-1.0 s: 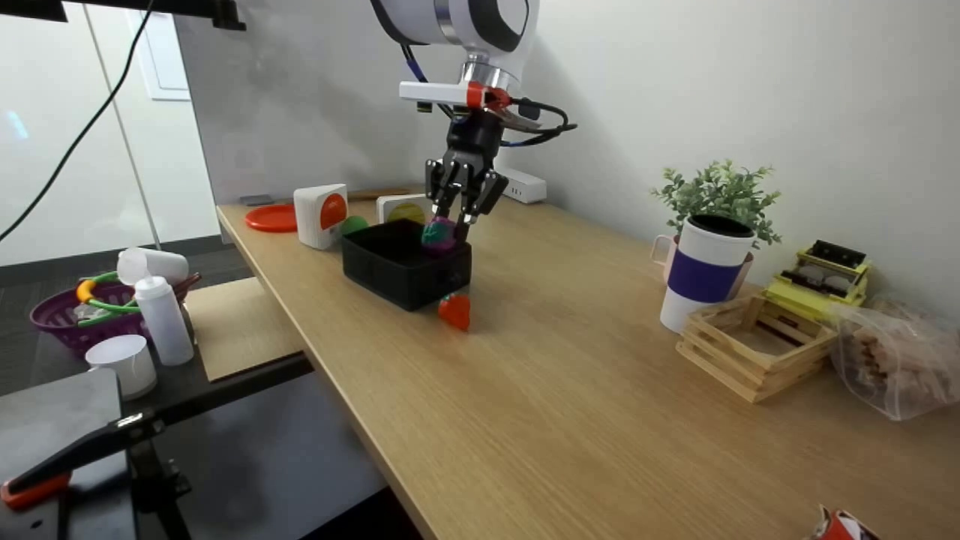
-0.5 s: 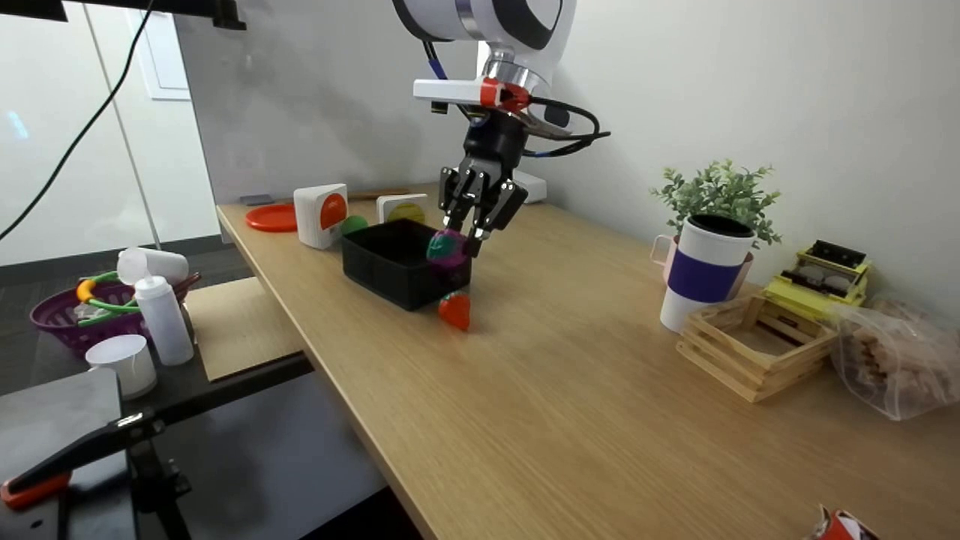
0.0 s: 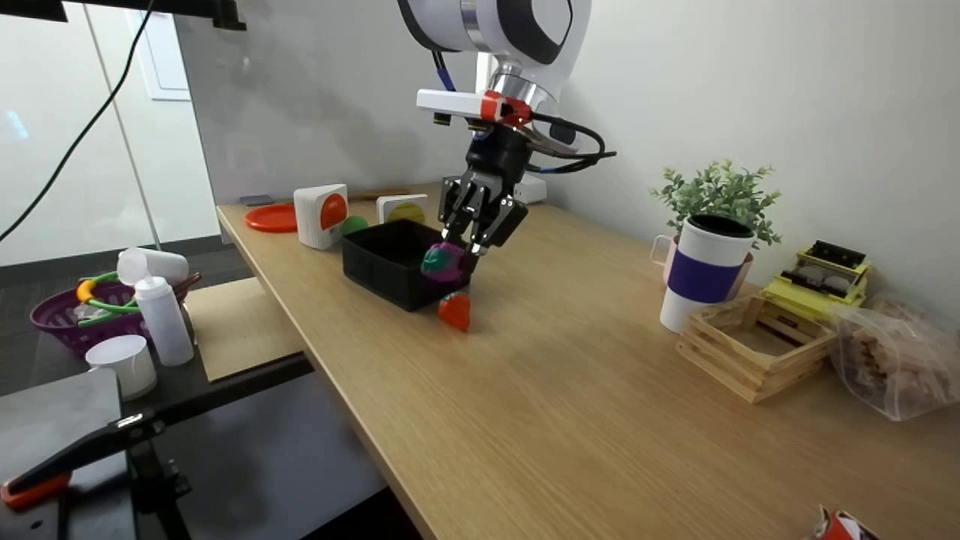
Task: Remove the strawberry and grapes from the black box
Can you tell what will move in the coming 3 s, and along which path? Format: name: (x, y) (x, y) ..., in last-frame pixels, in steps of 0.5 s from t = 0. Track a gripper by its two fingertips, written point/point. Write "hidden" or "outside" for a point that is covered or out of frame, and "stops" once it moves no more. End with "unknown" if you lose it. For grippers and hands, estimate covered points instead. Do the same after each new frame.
purple toy grapes: (442, 264) (456, 303) (454, 305) (449, 301) (451, 305) (455, 311) (458, 317)
gripper: (466, 272)/(447, 261) (480, 319)/(464, 302) (473, 320)/(458, 304) (467, 313)/(453, 298) (472, 314)/(451, 293) (481, 310)/(448, 278) (480, 250)/(443, 231)

